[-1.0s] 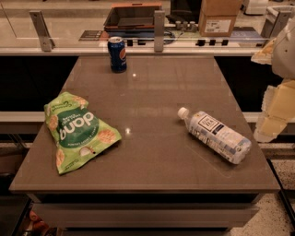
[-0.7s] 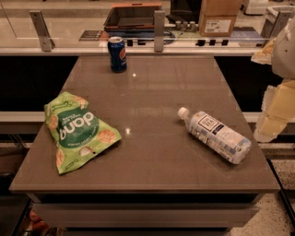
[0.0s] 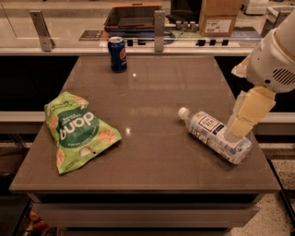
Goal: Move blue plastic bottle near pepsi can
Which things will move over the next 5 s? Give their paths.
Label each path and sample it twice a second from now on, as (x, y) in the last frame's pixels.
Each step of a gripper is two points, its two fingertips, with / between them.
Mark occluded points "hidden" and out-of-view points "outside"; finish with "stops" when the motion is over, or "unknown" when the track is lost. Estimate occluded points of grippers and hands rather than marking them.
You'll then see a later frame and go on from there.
clear plastic bottle with blue-white label: (216, 136) (216, 136) (216, 136) (216, 136) (212, 135) (207, 133) (206, 134) (207, 128) (212, 113) (210, 82) (192, 63)
robot gripper: (230, 138)/(233, 71) (197, 141)/(215, 88) (184, 143)/(215, 96) (197, 145)/(227, 105) (197, 143)/(219, 115) (193, 142)/(208, 123) (192, 142)/(208, 123) (193, 137)/(209, 119) (196, 122)/(212, 104) (195, 92)/(210, 75) (178, 74)/(192, 56)

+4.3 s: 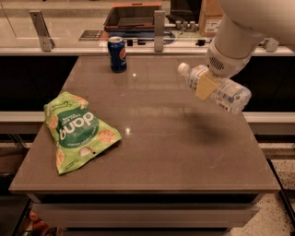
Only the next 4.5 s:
clear plastic bottle with blue-white label: (216, 88) (198, 69) (179, 50) (162, 38) (157, 45) (155, 54) (150, 62) (150, 63) (150, 65) (150, 69)
robot gripper: (200, 98)/(216, 81) (184, 80)/(198, 63) (167, 61)/(181, 44) (152, 49)/(164, 33) (147, 55)/(159, 40) (146, 62)/(158, 48) (142, 70)/(153, 56) (142, 71)/(153, 57) (139, 74)/(155, 56) (135, 78)/(158, 54)

